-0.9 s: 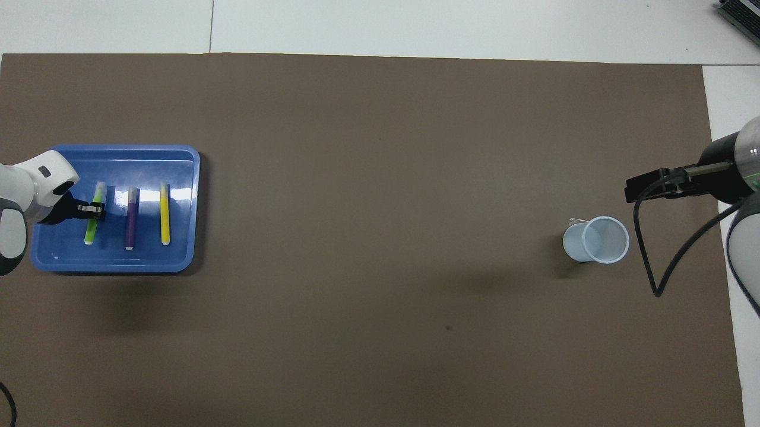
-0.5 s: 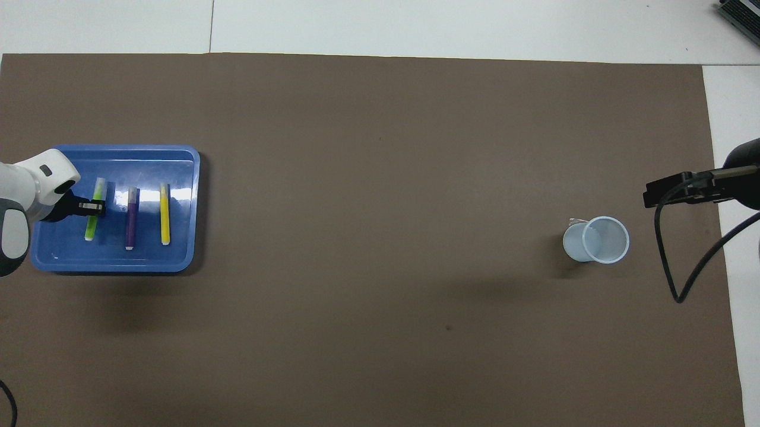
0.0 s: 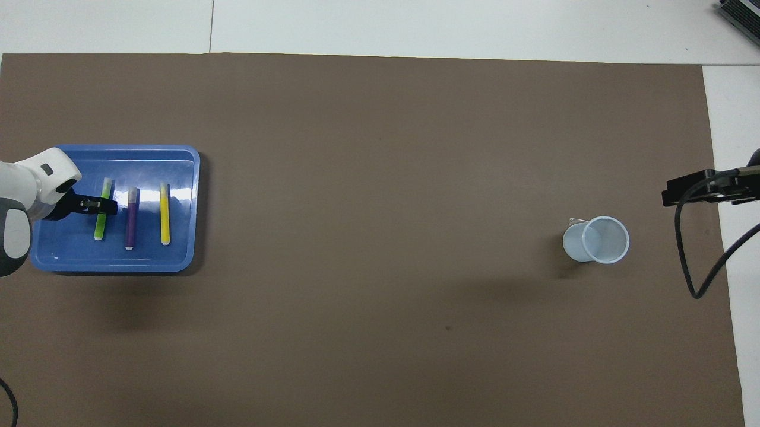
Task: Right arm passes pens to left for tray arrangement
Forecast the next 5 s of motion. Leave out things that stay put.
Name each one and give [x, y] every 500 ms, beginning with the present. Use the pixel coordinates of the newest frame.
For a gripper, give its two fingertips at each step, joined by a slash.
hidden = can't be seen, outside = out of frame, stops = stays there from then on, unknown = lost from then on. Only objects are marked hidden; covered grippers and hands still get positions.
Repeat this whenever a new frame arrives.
robot's left gripper: [111, 208]/[77, 206] [114, 205]/[71, 202] [112, 186]/[60, 182] [122, 182]/[64, 181] [88, 197]/[21, 202] [56, 215]/outside [50, 221]/outside [71, 229]/[4, 239] [62, 229]/outside [37, 228]/outside [38, 221]/outside

